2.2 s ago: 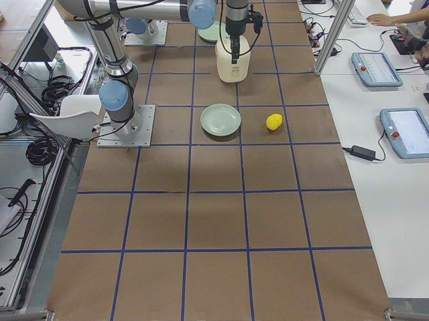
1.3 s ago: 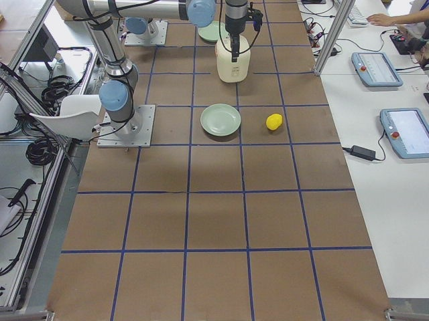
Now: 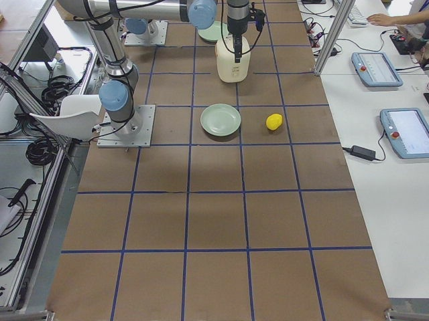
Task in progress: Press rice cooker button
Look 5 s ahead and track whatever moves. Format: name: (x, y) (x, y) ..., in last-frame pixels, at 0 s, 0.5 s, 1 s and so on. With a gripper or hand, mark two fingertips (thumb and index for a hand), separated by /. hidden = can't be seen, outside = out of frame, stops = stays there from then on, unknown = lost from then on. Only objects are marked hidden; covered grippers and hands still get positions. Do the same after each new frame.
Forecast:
human hand: (371, 23)/(367, 19) (371, 23)/(367, 19) (371, 23)/(367, 19) (371, 23)/(367, 19) (371, 23)/(367, 19) (371, 23)/(367, 19) (371, 23)/(367, 19) (371, 23)/(367, 19) (384, 13)/(379, 12) (392, 7)/(387, 9) (379, 18)/(375, 20)
robot's right gripper: (236, 48)/(238, 62) (237, 48)/(238, 62) (240, 48)/(241, 62) (242, 48)/(243, 62) (241, 49)/(243, 63) (241, 55)/(242, 60) (240, 54)/(240, 54) (237, 52)/(237, 52) (236, 49)/(236, 49) (235, 46)/(235, 46) (235, 42)/(235, 42)

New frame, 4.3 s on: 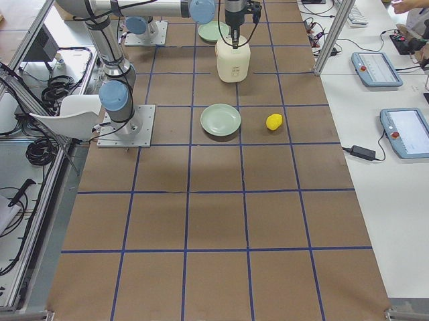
human hand: (395, 4)/(391, 5) (383, 14)/(378, 17) (372, 22)/(367, 25) (365, 24)/(359, 27) stops

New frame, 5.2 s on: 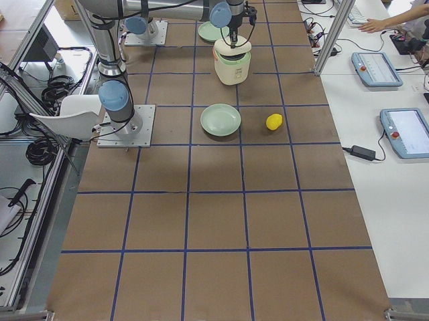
cream rice cooker: (232, 60) (231, 53) stops
robot's right gripper: (232, 48)/(232, 48) (232, 41)/(232, 42) (241, 35)/(242, 45) (245, 39)/(246, 53) (240, 41)/(242, 56) (236, 46)/(236, 61) (235, 47)/(234, 62) (237, 47)/(236, 62) stops

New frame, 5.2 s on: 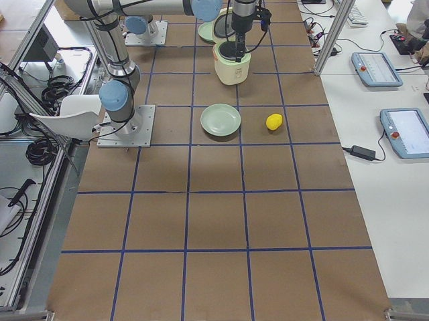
robot's right gripper: (238, 46)/(238, 61) (236, 41)/(238, 54) (236, 41)/(238, 54) (231, 34)/(235, 46) (228, 31)/(233, 42) (226, 25)/(231, 38) (228, 24)/(232, 37) (230, 26)/(235, 40) (239, 35)/(241, 50) stops

